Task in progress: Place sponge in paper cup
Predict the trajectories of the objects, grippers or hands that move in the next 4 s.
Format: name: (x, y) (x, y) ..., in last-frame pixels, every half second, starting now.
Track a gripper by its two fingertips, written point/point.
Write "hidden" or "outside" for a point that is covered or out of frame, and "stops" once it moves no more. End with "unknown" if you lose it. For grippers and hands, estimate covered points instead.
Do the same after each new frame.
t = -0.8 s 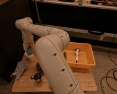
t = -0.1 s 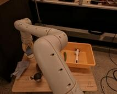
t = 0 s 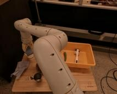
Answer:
blue-gray sponge: (29, 51) (29, 51) (29, 51) (28, 51) (29, 52) (29, 52) (30, 52) (30, 52) (30, 53)
robot's right gripper: (28, 50)/(29, 50) (28, 50)/(29, 50) (28, 50)/(28, 50) (27, 50)/(28, 50) (27, 51)/(28, 50) (27, 51)/(28, 50) (25, 53)/(31, 49) (23, 54)/(33, 47) (23, 54)/(33, 47)

